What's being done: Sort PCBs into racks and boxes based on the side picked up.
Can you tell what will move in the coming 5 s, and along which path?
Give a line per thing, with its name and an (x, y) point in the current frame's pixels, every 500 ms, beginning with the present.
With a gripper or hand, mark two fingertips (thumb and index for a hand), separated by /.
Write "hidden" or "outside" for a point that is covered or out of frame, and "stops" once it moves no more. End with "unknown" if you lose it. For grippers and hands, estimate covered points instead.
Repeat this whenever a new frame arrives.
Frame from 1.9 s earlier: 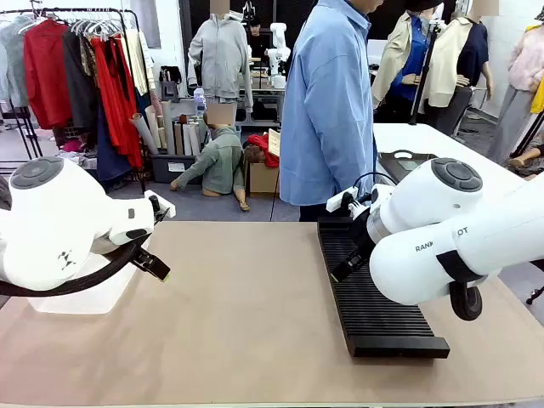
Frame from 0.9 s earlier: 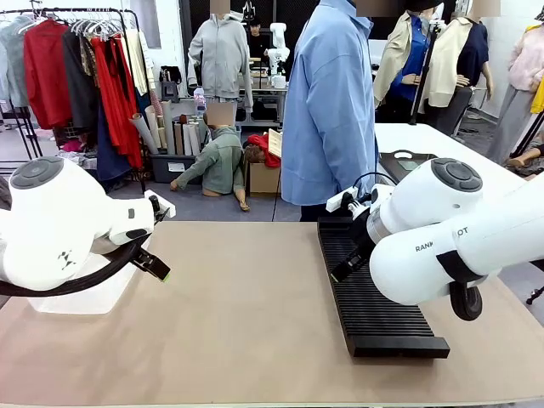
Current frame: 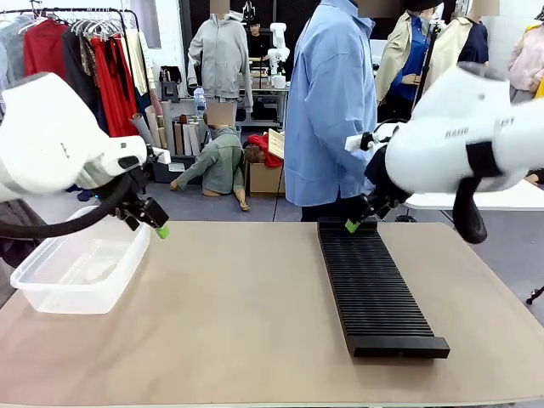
black tray: hidden hidden (389, 159) (340, 172) (286, 185) (247, 195) (250, 198) (251, 199) (248, 201) stops
green circuit board: hidden hidden (386, 165) (320, 176) (259, 188) (221, 196) (230, 193) (235, 187) (240, 182) (244, 184) (243, 196)
green circuit board: hidden hidden (384, 155) (346, 169) (303, 184) (272, 196) (275, 199) (275, 200) (271, 200) (268, 199) (266, 199)
hand on the left: outside outside (379, 173)/(371, 178) (296, 174)/(292, 183) (230, 177)/(217, 186) (222, 183)/(187, 192) (237, 185)/(211, 188) (234, 181)/(222, 180) (238, 177)/(238, 173) (243, 177)/(251, 172) (244, 186)/(255, 183)
hand on the right: outside outside (390, 139)/(382, 142) (363, 156)/(369, 164) (324, 171)/(337, 182) (294, 182)/(308, 195) (297, 185)/(311, 198) (297, 185)/(310, 198) (291, 184)/(305, 196) (286, 182)/(301, 194) (284, 182)/(300, 193)
robot's left gripper: (166, 236)/(139, 228) (135, 217)/(116, 221) (110, 198)/(103, 214) (91, 188)/(88, 208) stops
robot's right gripper: (379, 217)/(350, 227) (386, 214)/(360, 205) (410, 207)/(401, 183) (430, 217)/(430, 188) stops

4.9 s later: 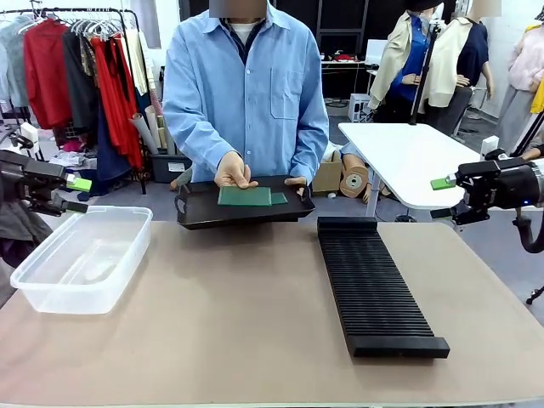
green circuit board: (245, 196) (237, 197) (238, 198) (241, 201) (248, 203) (255, 205) (261, 205) (268, 205) (271, 206) (273, 208) (274, 210)
hand on the left: (246, 186)/(257, 184) (238, 186)/(248, 180) (240, 187)/(249, 181) (241, 190)/(252, 183) (248, 191)/(258, 184) (255, 193)/(264, 186) (261, 193)/(270, 187) (267, 194)/(276, 187) (270, 195)/(278, 188) stops
hand on the right: (285, 182)/(300, 193) (283, 182)/(298, 194) (284, 184)/(298, 196) (287, 186)/(302, 199) (290, 189)/(304, 202) (293, 190)/(307, 204) stops
robot's right gripper: (431, 215)/(432, 186) (431, 215)/(432, 186) (424, 216)/(425, 187) (400, 221)/(401, 191) (377, 219)/(379, 190) (354, 223)/(358, 193) (335, 223)/(340, 194) (310, 220)/(317, 193) (293, 219)/(300, 192) (283, 219)/(288, 193) (282, 215)/(288, 190)

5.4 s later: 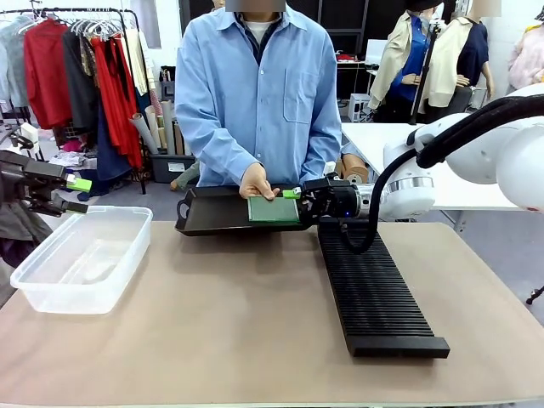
green circuit board: (273, 209) (271, 206) (269, 207) (271, 209) (271, 209) (271, 209) (271, 209) (271, 209) (279, 204) (317, 181) (346, 194)
hand on the left: (271, 198)/(279, 190) (269, 196)/(276, 188) (266, 196)/(275, 188) (268, 197)/(275, 190) (266, 196)/(274, 189) (213, 197)/(205, 202) (179, 201)/(165, 208) (179, 202)/(169, 205) (178, 201)/(169, 204) (182, 200)/(174, 201) (183, 197)/(174, 198)
robot's right gripper: (281, 212)/(284, 195) (279, 207)/(280, 203) (278, 209)/(278, 208) (279, 209)/(280, 209) (279, 209)/(280, 209) (279, 209)/(280, 209) (279, 209)/(280, 209) (279, 209)/(280, 209) (283, 207)/(283, 207) (328, 182)/(328, 182) (372, 186)/(372, 185)

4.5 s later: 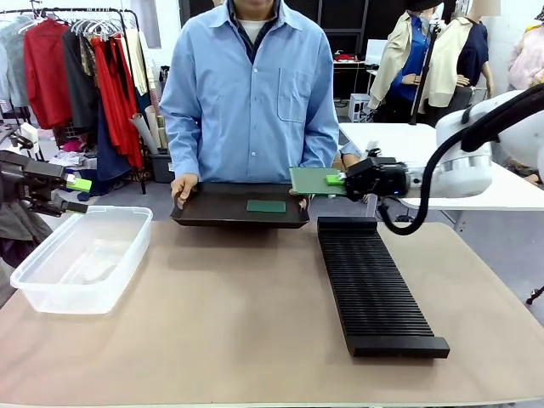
green circuit board: (317, 181) (346, 194) (375, 207) (375, 219) (368, 223) (369, 226) (372, 233) (370, 239) stops
robot's right gripper: (328, 182)/(328, 182) (372, 186)/(372, 185) (389, 204)/(390, 203) (385, 223)/(385, 223) (374, 222)/(375, 222) (377, 229)/(377, 230) (378, 234)/(379, 235) (376, 241)/(377, 241) stops

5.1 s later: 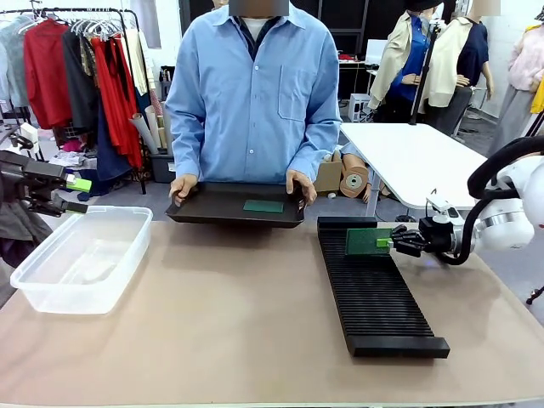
hand on the right: (289, 192)/(309, 204) (282, 191)/(294, 199) (270, 193)/(279, 201) (253, 199)/(265, 209) (249, 200)/(270, 211) (252, 205)/(272, 212) (259, 204)/(278, 208) (266, 200)/(282, 205) (270, 201)/(279, 202) (273, 203)/(266, 195) (269, 202)/(264, 196)
robot's right gripper: (375, 242)/(376, 242) (371, 243)/(371, 243) (368, 244)/(369, 244) (368, 244)/(369, 245) (368, 238)/(371, 243) (369, 231)/(376, 242) (370, 231)/(378, 244) (370, 231)/(378, 244) (370, 231)/(378, 244) (370, 231)/(378, 244) (370, 226)/(379, 238)

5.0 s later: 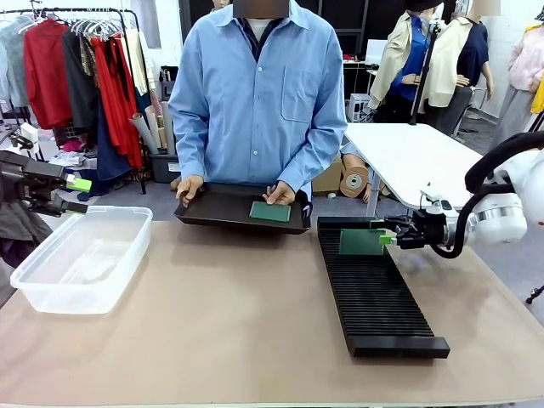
green circuit board: (270, 212) (270, 210) (269, 207) (264, 194) (258, 181) (245, 188) (242, 187) (242, 188) (242, 189) (243, 192) (245, 194)
hand on the left: (188, 200)/(178, 200) (193, 202)/(181, 202) (198, 205)/(184, 204) (201, 204)/(187, 202) (203, 202)/(190, 200) (193, 205)/(180, 202) (187, 207)/(174, 204) (186, 208)/(173, 205) (186, 208)/(172, 206) (188, 208)/(175, 206) (190, 208)/(178, 206)
hand on the right: (269, 202)/(264, 196) (269, 200)/(264, 195) (269, 197)/(264, 193) (263, 184)/(258, 180) (257, 172)/(251, 167) (241, 176)/(235, 171) (238, 175)/(231, 169) (238, 177)/(231, 171) (238, 178)/(232, 172) (240, 180)/(234, 173) (242, 181)/(236, 174)
robot's right gripper: (370, 226)/(379, 238) (369, 207)/(379, 218) (366, 203)/(375, 206) (370, 203)/(373, 186) (379, 212)/(382, 185) (378, 213)/(381, 186) (378, 213)/(381, 186) (378, 213)/(381, 186) (378, 213)/(381, 186) (378, 214)/(380, 187) (361, 216)/(361, 190)

